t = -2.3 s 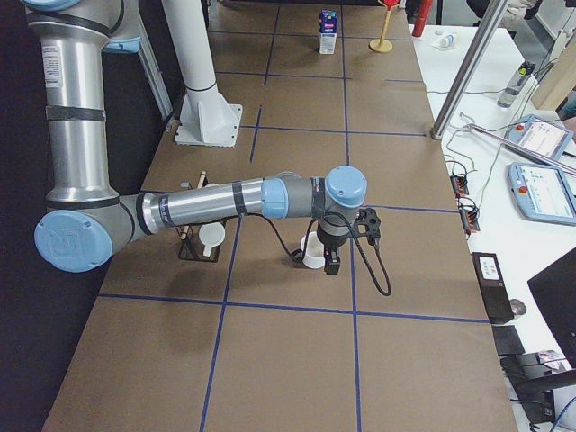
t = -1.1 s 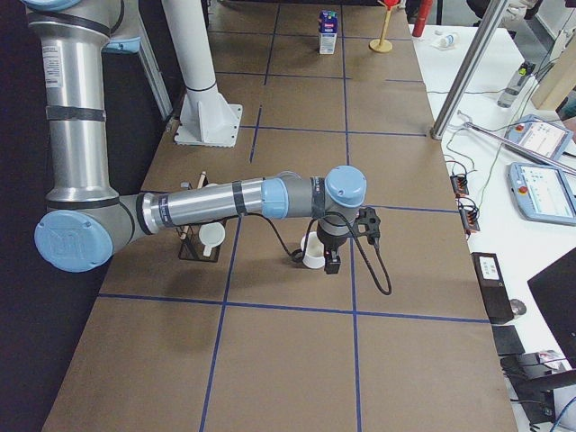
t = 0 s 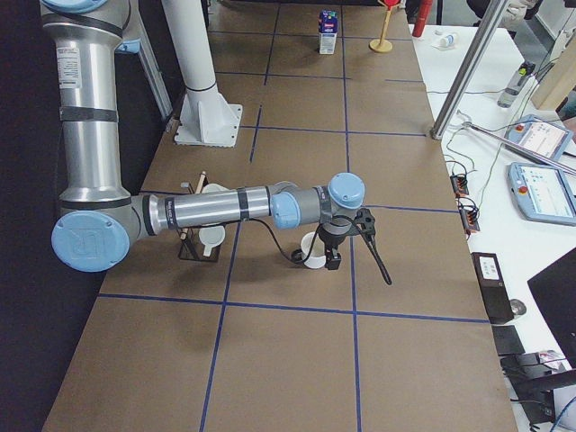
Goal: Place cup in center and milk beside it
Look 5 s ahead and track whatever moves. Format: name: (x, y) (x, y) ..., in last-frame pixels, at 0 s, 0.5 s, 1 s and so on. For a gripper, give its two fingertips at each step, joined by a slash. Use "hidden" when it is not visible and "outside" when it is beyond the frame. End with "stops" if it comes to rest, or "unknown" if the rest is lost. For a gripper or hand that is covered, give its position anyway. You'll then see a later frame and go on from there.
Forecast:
white cup with dark handle: (313, 251) (314, 252) (317, 242) (325, 210) (333, 178) (334, 161) (336, 145) (337, 129) stops
robot's left gripper: outside outside outside outside outside outside outside outside outside outside/(337, 2) (336, 8)/(338, 14)
robot's right gripper: (323, 238)/(328, 265) (321, 243)/(324, 268) (314, 252)/(316, 272) (318, 251)/(319, 252) (333, 182)/(333, 183) (334, 136)/(333, 137) (336, 127)/(335, 128) (335, 130)/(335, 131) (337, 124)/(333, 132) (343, 117)/(335, 136) (340, 126)/(333, 146)

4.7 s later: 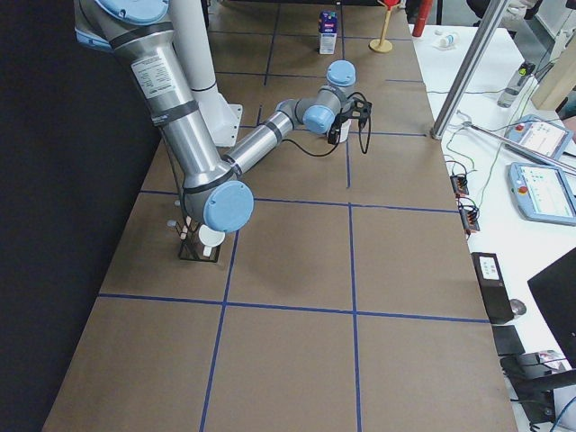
blue and white milk carton: (328, 32) (328, 32) (328, 32) (328, 32) (338, 41) (344, 46) hidden hidden hidden hidden hidden
robot's left gripper: (337, 2)/(338, 8) (336, 9)/(337, 16) (333, 15)/(333, 23) (330, 20)/(331, 26) (344, 20)/(345, 23) (345, 53)/(345, 57) (340, 77)/(340, 82) (339, 86)/(340, 91) (340, 89)/(341, 94) (340, 88)/(340, 97) (354, 60)/(356, 69)
robot's right gripper: (341, 122)/(334, 142) (340, 127)/(333, 147) (340, 127)/(333, 147) (339, 128)/(333, 148) (339, 125)/(332, 145) (337, 126)/(331, 147) (337, 127)/(331, 148) (337, 128)/(331, 148) (337, 128)/(331, 148) (337, 129)/(331, 150) (341, 137)/(336, 159)

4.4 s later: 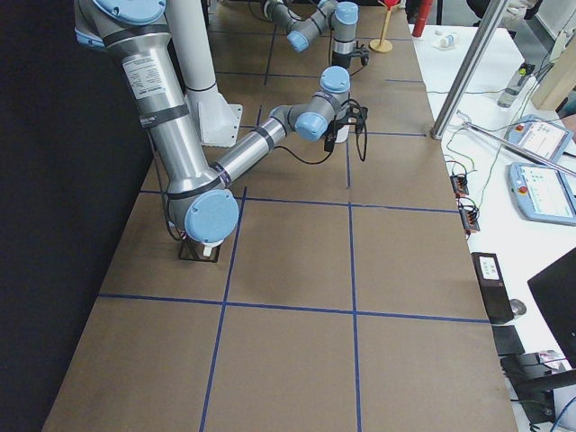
robot's left gripper: (339, 89)/(340, 97) (351, 69)/(352, 79) (362, 26)/(362, 33) outside outside outside outside outside outside stops
robot's right gripper: (337, 129)/(331, 150) (339, 132)/(333, 153) (345, 172)/(344, 196) (342, 230)/(346, 259) (340, 257)/(343, 289) (341, 254)/(341, 285) (340, 253)/(340, 284) (341, 251)/(341, 282) (341, 248)/(341, 279) (340, 246)/(342, 276) (341, 246)/(344, 275)

